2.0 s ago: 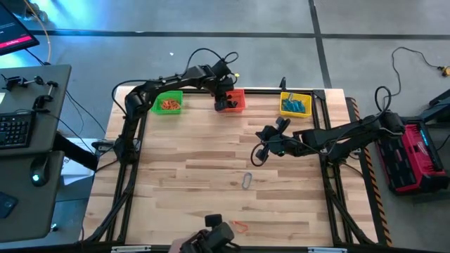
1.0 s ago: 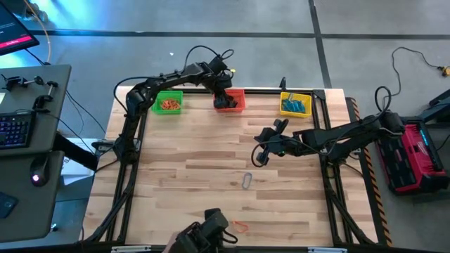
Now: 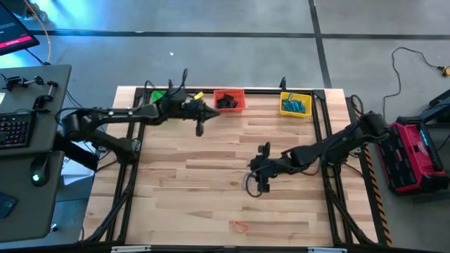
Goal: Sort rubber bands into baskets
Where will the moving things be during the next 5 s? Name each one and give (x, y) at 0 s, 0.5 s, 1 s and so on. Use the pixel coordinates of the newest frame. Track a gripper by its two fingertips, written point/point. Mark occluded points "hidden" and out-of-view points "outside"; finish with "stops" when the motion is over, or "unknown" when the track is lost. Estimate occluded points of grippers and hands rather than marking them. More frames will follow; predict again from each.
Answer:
blue rubber band: (247, 181) (247, 181) (246, 173) hidden hidden hidden hidden hidden hidden (290, 103) hidden
robot's left gripper: (221, 112)/(221, 112) (214, 129)/(214, 129) (212, 134)/(212, 134) stops
robot's right gripper: (248, 174)/(248, 165) (247, 177)/(248, 170) (247, 172)/(247, 171) (257, 134)/(257, 134) (290, 100)/(290, 100) (295, 100)/(295, 100) (292, 105)/(292, 105) (292, 106)/(292, 106) (291, 101)/(292, 100) (288, 97)/(292, 96) (290, 100)/(290, 100)

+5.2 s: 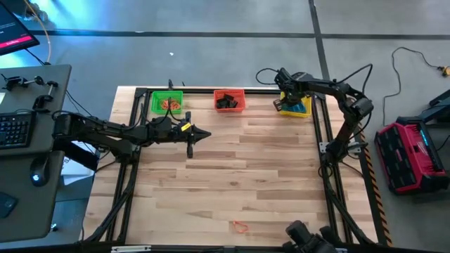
orange rubber band: (240, 227) (240, 227) (240, 227) (240, 227) (240, 227) (240, 227) (240, 227) (240, 227) (241, 225) hidden (229, 178)
robot's left gripper: (211, 134)/(211, 134) (211, 135)/(211, 135) (212, 144)/(212, 144) (211, 146)/(211, 146) (211, 147)/(211, 147) (211, 147)/(211, 147) (211, 147)/(211, 147) (211, 148)/(211, 148) (210, 148)/(210, 148) (210, 150)/(210, 150) (211, 160)/(210, 164)
robot's right gripper: (290, 105)/(290, 105) (292, 102)/(292, 102) (272, 135)/(272, 135) (253, 190)/(253, 189) (247, 225)/(247, 219) (249, 234)/(250, 228) (249, 229)/(250, 224) (247, 229)/(247, 222) (244, 227)/(244, 222) (247, 213)/(247, 212) (233, 176)/(233, 176)

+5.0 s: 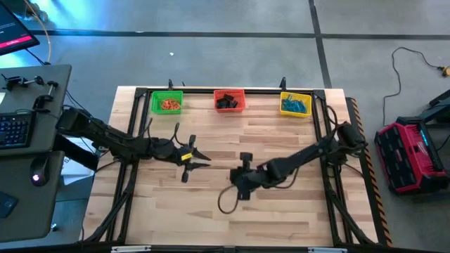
orange rubber band: (229, 178) (224, 164) (222, 161) (217, 153) (194, 128) (173, 104) (172, 104) (172, 105) (172, 106) (169, 106) hidden
robot's left gripper: (211, 160)/(210, 164) (218, 158)/(219, 165) (223, 158)/(223, 164) (220, 154)/(220, 154) (193, 125)/(193, 125) (169, 107)/(169, 107) (165, 99)/(165, 99) (166, 105)/(166, 105) (171, 105)/(173, 107) (180, 99)/(183, 102) (187, 106)/(188, 108)
robot's right gripper: (233, 176)/(233, 176) (226, 158)/(226, 158) (226, 157)/(226, 157) (226, 158)/(226, 156) (225, 158)/(227, 152) (226, 154)/(226, 154) (227, 154)/(227, 154) (228, 154)/(228, 154) (228, 154)/(228, 154) (227, 151)/(227, 151) (222, 149)/(222, 149)

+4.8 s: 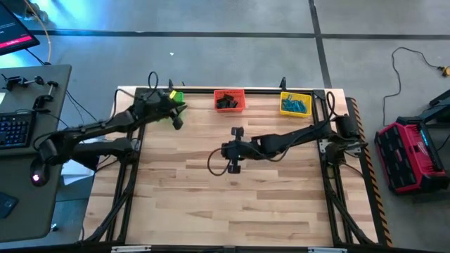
robot's left gripper: (185, 103)/(187, 106) (187, 109)/(188, 111) (190, 112)/(191, 114) (191, 112)/(192, 115) (190, 114)/(191, 117) (184, 124)/(184, 124) (177, 124)/(177, 124) (174, 128)/(174, 128) (177, 131)/(177, 131) stops
robot's right gripper: (223, 149)/(223, 149) (225, 147)/(225, 147) (255, 144)/(255, 144) (273, 144)/(273, 144) (279, 137)/(279, 137) (282, 135)/(282, 135) (283, 136)/(283, 136) (284, 132)/(284, 132) stops

